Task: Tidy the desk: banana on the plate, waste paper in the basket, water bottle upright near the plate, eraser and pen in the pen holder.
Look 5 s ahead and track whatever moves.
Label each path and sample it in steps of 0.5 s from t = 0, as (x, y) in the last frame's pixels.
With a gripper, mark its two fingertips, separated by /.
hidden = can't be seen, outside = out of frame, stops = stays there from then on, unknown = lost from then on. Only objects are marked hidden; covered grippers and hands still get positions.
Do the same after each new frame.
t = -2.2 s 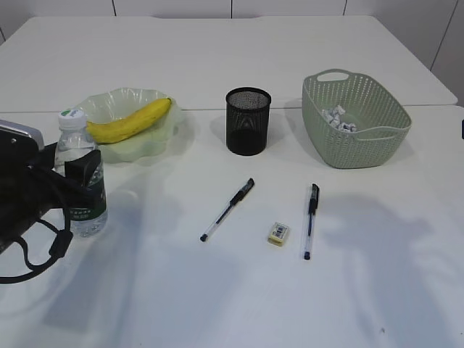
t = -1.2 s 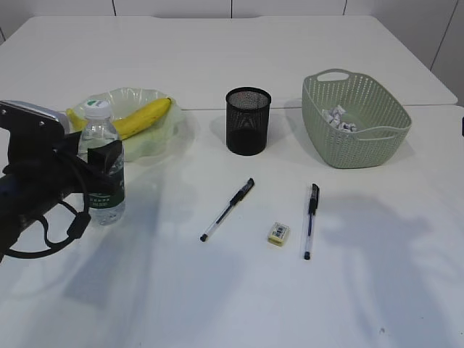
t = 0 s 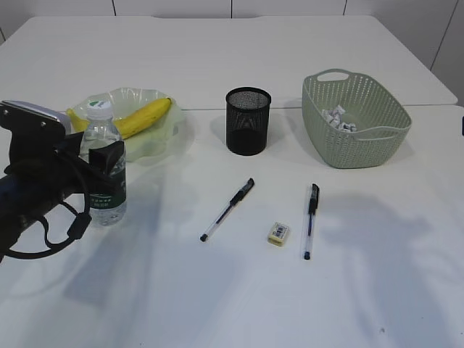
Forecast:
robot's left gripper: (96, 139)/(119, 146) (96, 139)/(119, 146) (97, 139)/(120, 146) (98, 133)/(121, 141) (100, 140)/(123, 147) (100, 140)/(123, 148) (98, 139)/(125, 148) (92, 134)/(122, 143) (101, 133)/(131, 144) (99, 139)/(131, 151) (92, 129)/(125, 140)

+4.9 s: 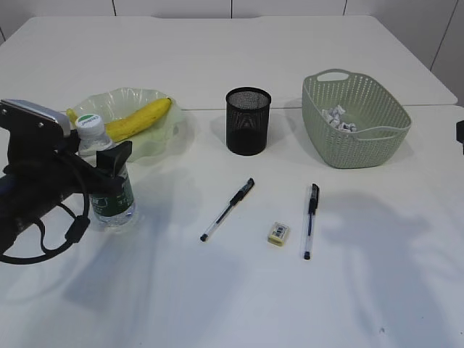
robot's left gripper: (95, 137)/(128, 148) (77, 99)/(113, 110) (53, 71)/(92, 82) (6, 38)/(51, 51) outside/(2, 27) outside outside outside outside outside outside
robot's right gripper: (463, 133)/outside (463, 129)/outside (463, 121)/outside (463, 121)/outside (463, 129)/outside outside outside outside outside outside outside

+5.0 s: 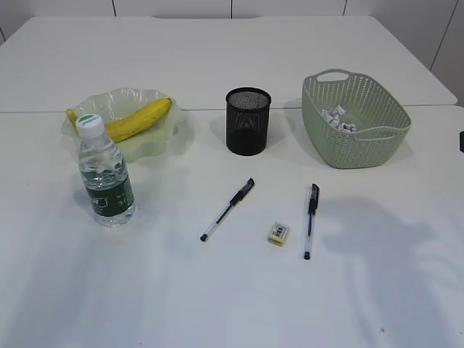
robot's right gripper: outside outside outside (463, 144)/outside (461, 165)/outside (455, 142)/outside (450, 153)/outside (451, 135)/outside (452, 110)/outside (390, 120)/(413, 114) (323, 136)/(343, 128)

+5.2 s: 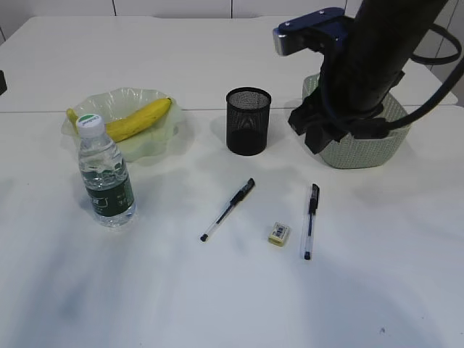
robot's right gripper: (315, 145)/(333, 135) (308, 146)/(320, 133) (302, 172)/(311, 157) (286, 194)/(295, 180) (276, 220)/(284, 204) (276, 237)/(283, 220) (277, 241)/(283, 224) (270, 231)/(277, 215) (275, 234)/(282, 218) stops

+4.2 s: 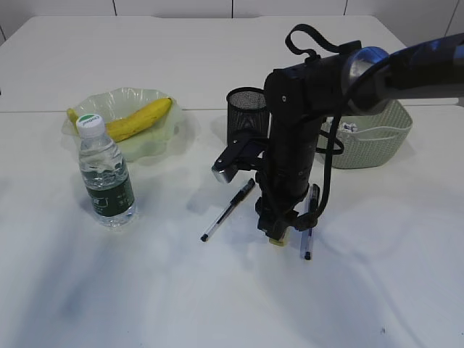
robot's right gripper: (275, 234)/(282, 218) (274, 235)/(281, 218) (273, 236)/(280, 220) (275, 242)/(282, 226) (276, 244)/(282, 229) (277, 242)/(282, 229) (263, 198)/(270, 187) (247, 163)/(256, 153) (244, 106)/(257, 99) (249, 68)/(263, 63) (246, 76)/(259, 73)

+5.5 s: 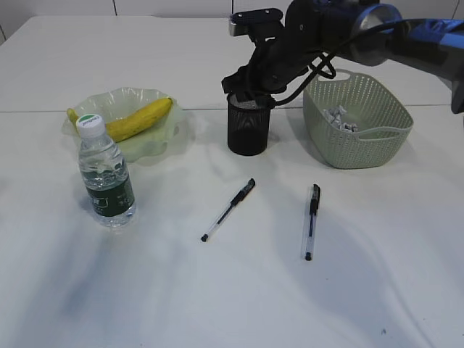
robot's right gripper: (244, 96)/(256, 93) (249, 93)/(261, 90) (248, 93)/(260, 90) (246, 93)/(259, 90) (245, 93)/(259, 90) (244, 93)/(258, 91) (248, 84)/(265, 81) (261, 54)/(279, 51) (288, 49)/(308, 45) (302, 60)/(323, 56) (312, 57)/(334, 56)

